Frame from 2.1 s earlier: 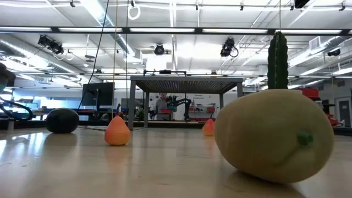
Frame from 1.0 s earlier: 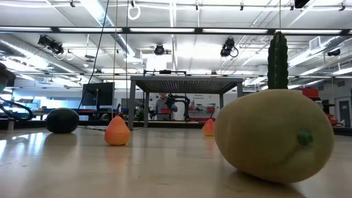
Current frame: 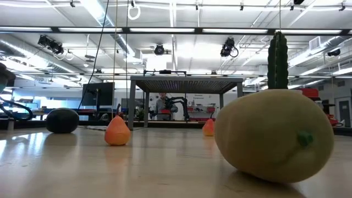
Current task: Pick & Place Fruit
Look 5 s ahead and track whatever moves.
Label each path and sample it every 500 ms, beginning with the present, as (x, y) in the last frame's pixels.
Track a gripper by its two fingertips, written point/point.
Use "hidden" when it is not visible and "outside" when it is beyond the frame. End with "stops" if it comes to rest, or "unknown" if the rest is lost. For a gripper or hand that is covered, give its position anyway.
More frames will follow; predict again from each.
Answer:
teal bowl with grey rim: (3, 79) (3, 79) (3, 79) (3, 79) (3, 79) (3, 79) (3, 79) (3, 79) (3, 80) (8, 66) (53, 18)
robot's left gripper: outside outside (114, 17)/(113, 13) (101, 3)/outside (9, 34)/outside (7, 59)/outside outside outside outside outside (65, 29)/(65, 28)
robot's right gripper: outside outside (231, 24)/(231, 24) (230, 27)/(230, 27) (230, 28)/(230, 28) (230, 27)/(230, 27) (232, 31)/(232, 31) stops

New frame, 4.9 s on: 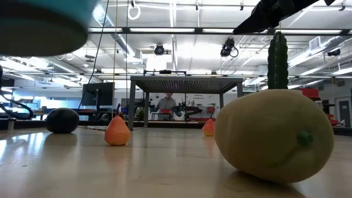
teal bowl with grey rim: (36, 19) (122, 14) (148, 32) (175, 50) (187, 49) (198, 50) (183, 62) (174, 63) (171, 64) stops
robot's left gripper: (44, 34)/(44, 33) (114, 28)/(114, 27) (152, 41)/(152, 41) (162, 54)/(162, 54) (170, 51)/(171, 50) (181, 51)/(182, 50) (166, 63)/(167, 63) (157, 66)/(157, 66) (153, 67)/(154, 67) (153, 72)/(155, 71) (151, 65)/(157, 62)

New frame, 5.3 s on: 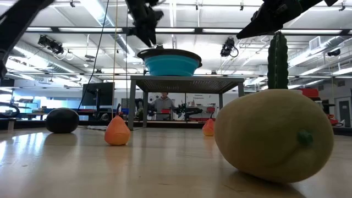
dark avocado: (62, 120) (62, 120) (62, 120) (62, 120) (64, 121) (68, 121) (67, 121) (67, 120) (103, 73) (143, 28) (162, 28)
robot's left gripper: (151, 46)/(155, 44) (138, 23)/(141, 20) (112, 36)/(114, 33) (71, 84)/(72, 82) (60, 110)/(68, 109) (58, 125)/(69, 124) (63, 129)/(75, 129) (65, 129)/(74, 129) (104, 86)/(111, 80) (145, 29)/(152, 24) (164, 37)/(172, 31)
robot's right gripper: (237, 38)/(237, 38) (237, 37)/(237, 37) (238, 35)/(237, 35) (236, 32)/(236, 32) (236, 32)/(236, 32) (236, 32)/(236, 32) (236, 32)/(236, 32) (236, 32)/(236, 32) (236, 32)/(236, 32) (236, 32)/(236, 32) (233, 27)/(233, 27)

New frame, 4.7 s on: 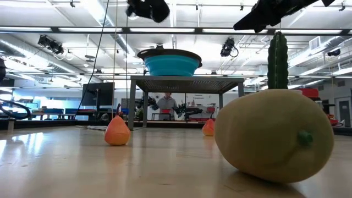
dark avocado: (159, 13) (164, 41) hidden hidden hidden hidden hidden hidden hidden hidden hidden
robot's left gripper: (162, 21)/(170, 14) (164, 49)/(172, 43) (165, 46)/(175, 38) (160, 33)/(166, 22) (147, 43)/(150, 29) (133, 60)/(135, 49) (142, 81)/(147, 74) (147, 79)/(152, 74) stops
robot's right gripper: (234, 28)/(234, 28) (233, 27)/(233, 27) (233, 27)/(233, 27) (228, 31)/(228, 31) (211, 62)/(209, 63) (207, 98)/(204, 99) (203, 102)/(201, 102) (206, 109)/(206, 108) (208, 110)/(209, 110) (205, 117)/(206, 116) (206, 118)/(206, 118)

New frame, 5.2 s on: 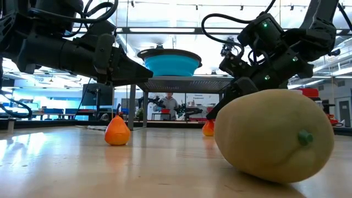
red-orange pear: (210, 128) (210, 128) (194, 80) (182, 47) (180, 44) (181, 52) hidden hidden hidden hidden hidden
robot's left gripper: (147, 80)/(152, 75) (147, 80)/(152, 75) (147, 81)/(152, 77) (147, 82)/(151, 77) (146, 84)/(151, 80) (146, 84)/(151, 80) (146, 85)/(151, 81) (145, 86)/(150, 82) stops
robot's right gripper: (206, 118)/(206, 118) (207, 119)/(207, 119) (195, 81)/(195, 81) (175, 22)/(175, 22) (181, 37)/(181, 37) (179, 47)/(180, 47) (176, 39)/(179, 41) (183, 42)/(184, 46) (246, 80)/(244, 85) (298, 106)/(297, 105) (297, 121)/(298, 116)

